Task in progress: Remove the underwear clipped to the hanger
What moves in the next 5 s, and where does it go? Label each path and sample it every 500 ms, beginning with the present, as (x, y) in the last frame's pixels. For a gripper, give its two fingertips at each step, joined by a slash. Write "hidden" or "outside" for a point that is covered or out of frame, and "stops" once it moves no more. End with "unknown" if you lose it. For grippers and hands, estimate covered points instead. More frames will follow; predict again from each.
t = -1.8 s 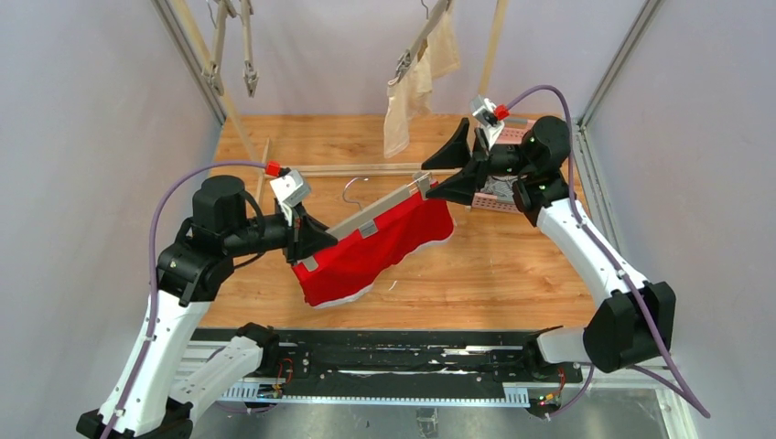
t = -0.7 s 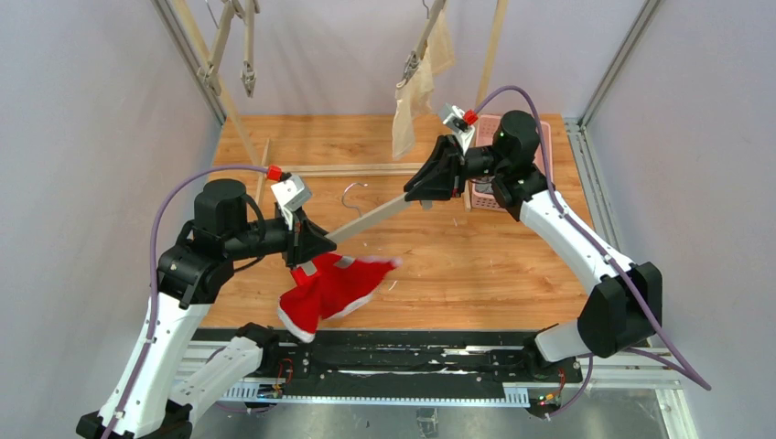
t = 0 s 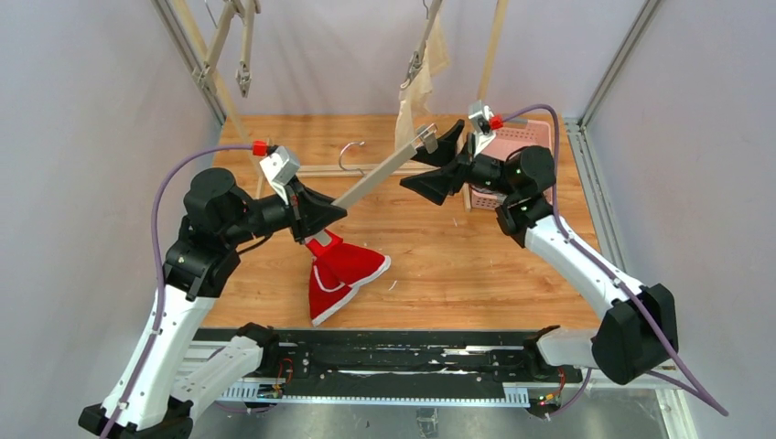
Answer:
red underwear: (343, 275) (352, 262) (352, 260) (358, 254) (362, 255) (367, 251) (371, 252) (370, 260) stops
wooden clip hanger: (369, 181) (371, 165) (371, 157) (374, 151) (376, 146) (378, 147) (383, 150) (388, 149) (388, 149) (388, 149) (383, 142)
robot's left gripper: (346, 209)/(346, 210) (350, 198)/(350, 199) (346, 190)/(346, 191) (352, 188)/(353, 189) (356, 184)/(356, 185) (360, 183)/(361, 185) (347, 184)/(360, 198) (361, 197)/(364, 201) (361, 189)/(367, 199) (361, 189)/(364, 194) (361, 191)/(362, 192)
robot's right gripper: (401, 179)/(405, 154) (387, 151)/(386, 130) (387, 157)/(386, 131) (381, 145)/(380, 124) (378, 138)/(378, 128) (376, 136)/(376, 133) (381, 144)/(381, 141) (384, 144)/(384, 140) (385, 144)/(384, 140) (385, 145)/(385, 141) (388, 152)/(386, 136)

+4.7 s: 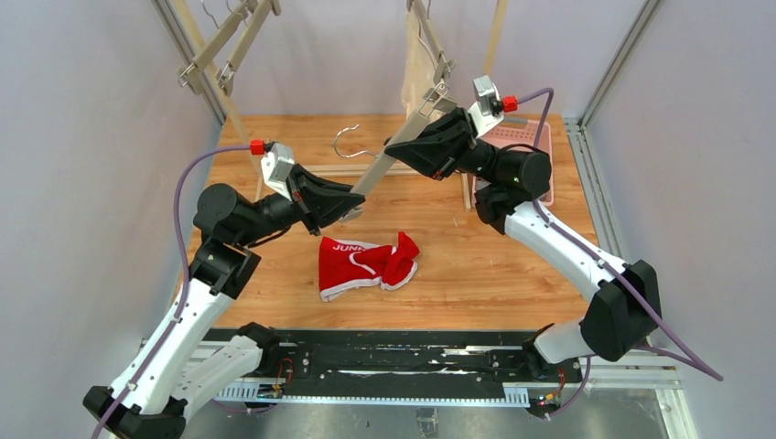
red underwear: (366, 264) (366, 264) (366, 264) (366, 265) (373, 261) (413, 235) (484, 193) (534, 166) (529, 163) (516, 170) (522, 205)
wooden clip hanger: (388, 149) (378, 136) (320, 137) (326, 123) (331, 106) (322, 72) (312, 47) (306, 31) (306, 23) stops
robot's left gripper: (363, 193)/(364, 194) (353, 187)/(353, 188) (307, 180)/(308, 181) (312, 186)/(313, 186) (315, 138)/(316, 139) (309, 94)/(310, 95) (304, 86)/(305, 86) (297, 60)/(298, 60) (302, 55)/(303, 55) (303, 54)/(304, 54) (292, 49)/(296, 49)
robot's right gripper: (386, 145)/(385, 142) (384, 167)/(384, 138) (372, 222)/(386, 191) (387, 271)/(401, 246) (389, 273)/(390, 270) (412, 232)/(413, 231) (518, 161)/(520, 160) (571, 135)/(573, 136) (561, 139)/(563, 139) (543, 154)/(545, 154) (534, 160)/(548, 160)

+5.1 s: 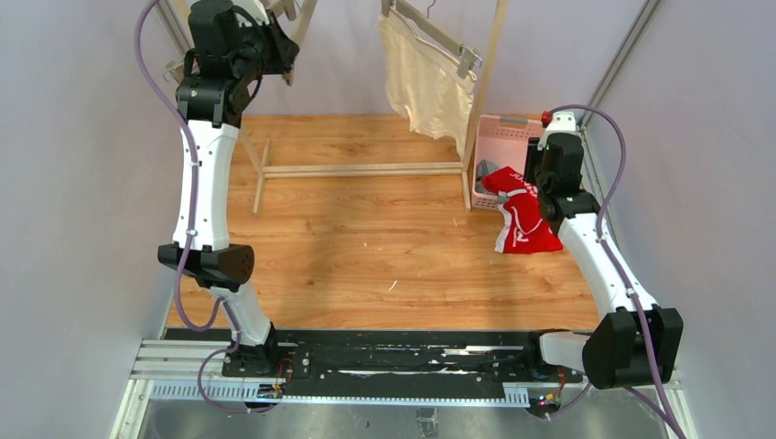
red underwear: (524, 215) (524, 215) (524, 215) (522, 214) (519, 196) (532, 139) (521, 161) stops
robot's left gripper: (291, 46)/(295, 45) (278, 52)/(295, 51) (262, 54)/(289, 52) (253, 63)/(282, 63) (316, 82)/(343, 91) (361, 87)/(388, 100) (385, 80)/(413, 92) (398, 76)/(425, 87) (394, 59)/(424, 70) (394, 39)/(430, 49) (375, 24)/(417, 33)
robot's right gripper: (533, 161)/(547, 162) (530, 161)/(545, 161) (513, 188)/(537, 188) (517, 198)/(518, 198) (533, 157)/(534, 157) (543, 112)/(545, 112) (526, 129)/(528, 129) (491, 115)/(492, 115) (448, 114)/(449, 113) (434, 125)/(435, 124) (441, 147)/(442, 146)

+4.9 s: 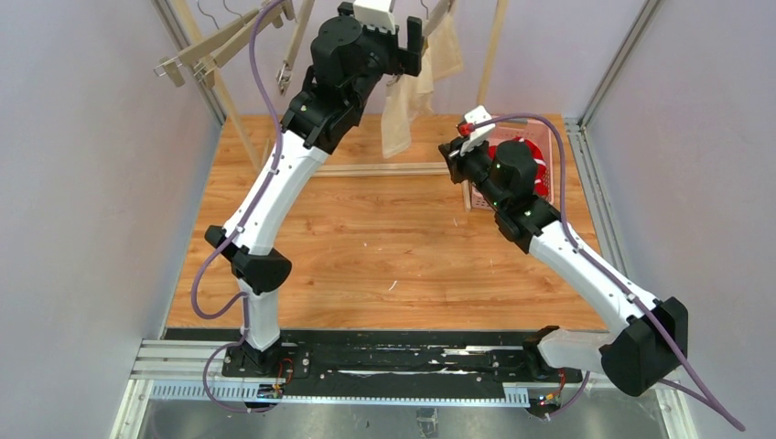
beige underwear: (418, 81) (418, 76) (419, 76) (420, 75) (422, 75) (413, 74) (388, 77) (383, 77) (377, 76) stops
wooden clip hanger: (423, 32) (422, 29) (423, 29) (423, 28) (424, 27) (416, 25) (391, 28) (382, 27) (377, 25) stops
robot's left gripper: (379, 26)/(420, 35) (372, 30)/(410, 40) (380, 31)/(415, 42) (389, 32)/(411, 39) (397, 40)/(411, 44) (387, 40)/(401, 44) (359, 42)/(375, 45) (347, 33)/(380, 41) (361, 41)/(379, 45) (368, 43)/(370, 43) (366, 38)/(367, 38)
robot's right gripper: (439, 146)/(440, 145) (443, 151)/(444, 150) (437, 160)/(438, 159) (438, 163)/(439, 162) (442, 163)/(443, 163) (448, 164)/(449, 163) (454, 165)/(455, 164) (456, 167)/(457, 166) (453, 170)/(454, 169) stops

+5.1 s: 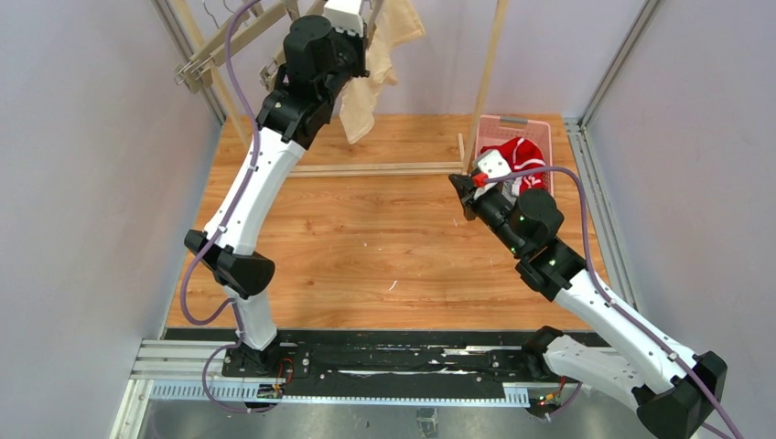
beige underwear: (375, 69) (360, 88) (346, 145) (342, 214) (351, 238) (372, 244) (376, 246) (363, 254) (311, 297) (346, 277) (388, 256)
wooden clip hanger: (370, 22) (361, 39) (343, 103) (335, 182) (346, 209) (368, 214) (370, 216) (370, 212) (373, 205) (381, 187) (408, 169)
robot's left gripper: (362, 37)/(364, 38) (349, 66)/(350, 66) (328, 136)/(329, 136) (304, 211)/(305, 211) (331, 234)/(332, 235) (342, 234)/(342, 235) (345, 235)/(346, 236) (345, 231)/(345, 232) (346, 230)/(346, 230) (355, 213)/(356, 214) (383, 193)/(384, 194)
robot's right gripper: (450, 175)/(451, 174) (449, 177)/(450, 176) (447, 179)/(448, 178) (442, 180)/(449, 173) (433, 204)/(435, 172) (426, 193)/(422, 163) (424, 188)/(419, 161) (414, 170)/(414, 167) (424, 167)/(424, 149) (440, 177)/(453, 158) (436, 176)/(446, 157)

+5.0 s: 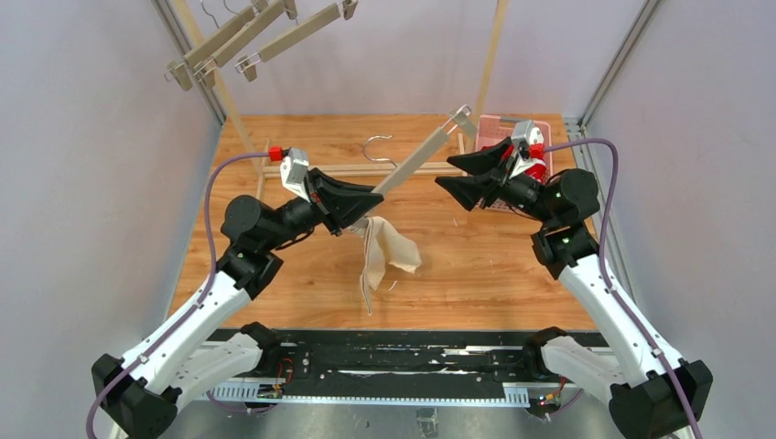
beige underwear: (386, 255) (402, 262) (402, 259) (408, 257) (411, 251) (415, 241) (416, 244) (416, 246) (417, 257) (426, 279) (426, 279)
wooden clip hanger: (406, 169) (425, 167) (427, 161) (433, 161) (442, 162) (446, 161) stops
robot's left gripper: (381, 193)/(382, 193) (397, 195)/(397, 195) (398, 192)/(398, 192) (410, 193)/(410, 194) (411, 190)/(411, 194) (398, 185)/(403, 212) (391, 191)/(404, 217) (393, 192)/(404, 210) (400, 202)/(401, 203) (394, 179)/(404, 198) (409, 181)/(415, 197)
robot's right gripper: (437, 177)/(447, 158) (436, 165)/(444, 145) (433, 168)/(442, 138) (432, 158)/(437, 133) (435, 149)/(435, 145) stops

